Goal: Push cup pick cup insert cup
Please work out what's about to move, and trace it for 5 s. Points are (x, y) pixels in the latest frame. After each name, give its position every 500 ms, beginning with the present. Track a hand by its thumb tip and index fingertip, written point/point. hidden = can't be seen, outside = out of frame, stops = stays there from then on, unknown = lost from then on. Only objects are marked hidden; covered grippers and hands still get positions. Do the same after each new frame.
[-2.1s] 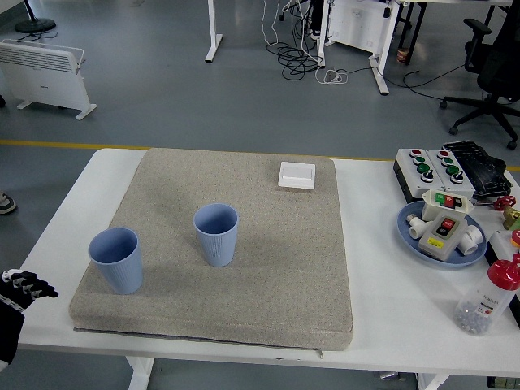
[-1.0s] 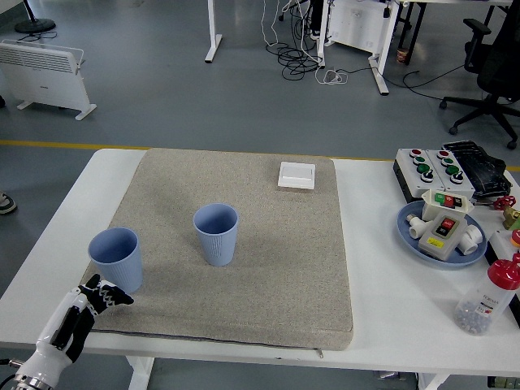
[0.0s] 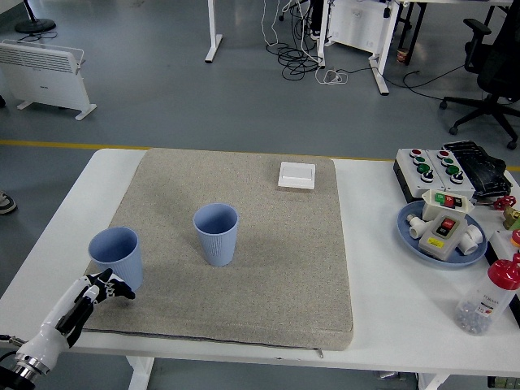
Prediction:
blue ribbed cup: (116, 260) (119, 254) (123, 246) (128, 239) (130, 232) (131, 231) (133, 227) (136, 222) (138, 216) (141, 212) (142, 209)
black and white robot hand: (110, 271)/(134, 297) (110, 266)/(132, 290) (117, 256)/(138, 281) (127, 247)/(146, 273) (136, 240)/(154, 266) (128, 239)/(145, 265) (130, 232)/(146, 258) (134, 227)/(149, 253) (137, 220)/(151, 247) (143, 218)/(155, 244) (135, 214)/(147, 240)

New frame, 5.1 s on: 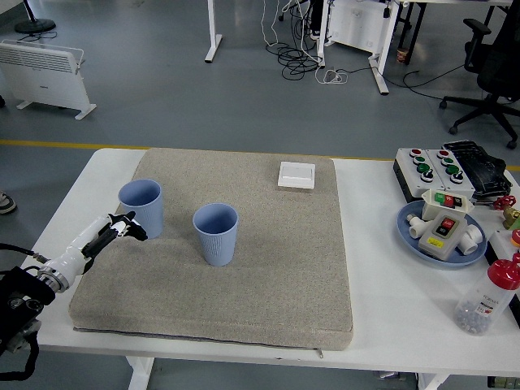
blue ribbed cup: (216, 234) (216, 234) (216, 234) (216, 234) (215, 234) (213, 237) (195, 177) (166, 162) (135, 161) (134, 172) (139, 184)
black and white robot hand: (133, 214)/(145, 239) (150, 193)/(155, 202) (215, 203)/(211, 177) (237, 243)/(238, 195) (228, 252)/(241, 205) (223, 249)/(237, 213) (205, 189)/(217, 151) (177, 171)/(186, 135) (148, 167)/(153, 134) (146, 177)/(151, 146) (155, 181)/(152, 151)

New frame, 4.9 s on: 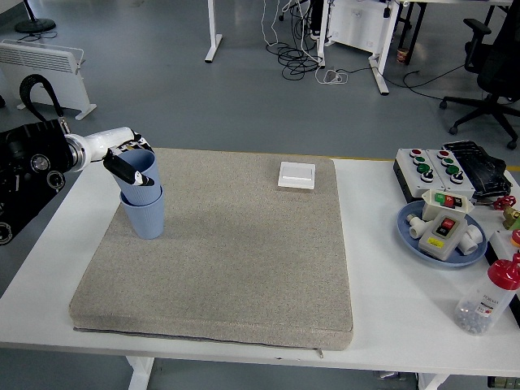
blue ribbed cup: (138, 180) (141, 201) stops
black and white robot hand: (153, 183)/(154, 153) (163, 174)/(146, 145) (158, 112)/(133, 78) (58, 80)/(79, 85) (7, 171)/(40, 158) (0, 221)/(36, 203) (1, 230)/(38, 207) (2, 220)/(42, 206) (0, 222)/(38, 207) (0, 224)/(33, 208) (0, 225)/(32, 209)

